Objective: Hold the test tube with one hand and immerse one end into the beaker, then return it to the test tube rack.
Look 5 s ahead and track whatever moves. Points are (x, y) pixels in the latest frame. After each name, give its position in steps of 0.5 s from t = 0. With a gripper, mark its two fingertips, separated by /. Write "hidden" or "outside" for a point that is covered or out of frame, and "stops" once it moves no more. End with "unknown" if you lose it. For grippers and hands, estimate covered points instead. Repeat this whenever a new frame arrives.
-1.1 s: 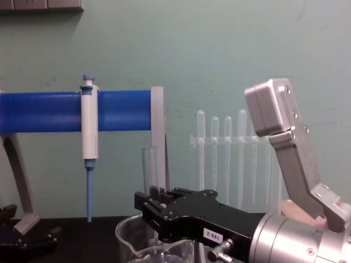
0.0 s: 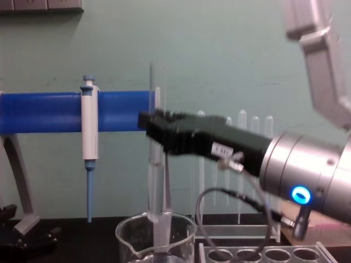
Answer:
glass test tube: (157, 140) (207, 142) (247, 149) (249, 172) (251, 195) (252, 216) (250, 231) (245, 236) stops
robot's right gripper: (145, 115)/(156, 112) (183, 91)/(194, 89) (240, 134)/(250, 131) (244, 164)/(254, 159) (241, 175)/(251, 170) (237, 199)/(247, 194) (236, 215)/(246, 209) (228, 237)/(259, 217) outside outside outside

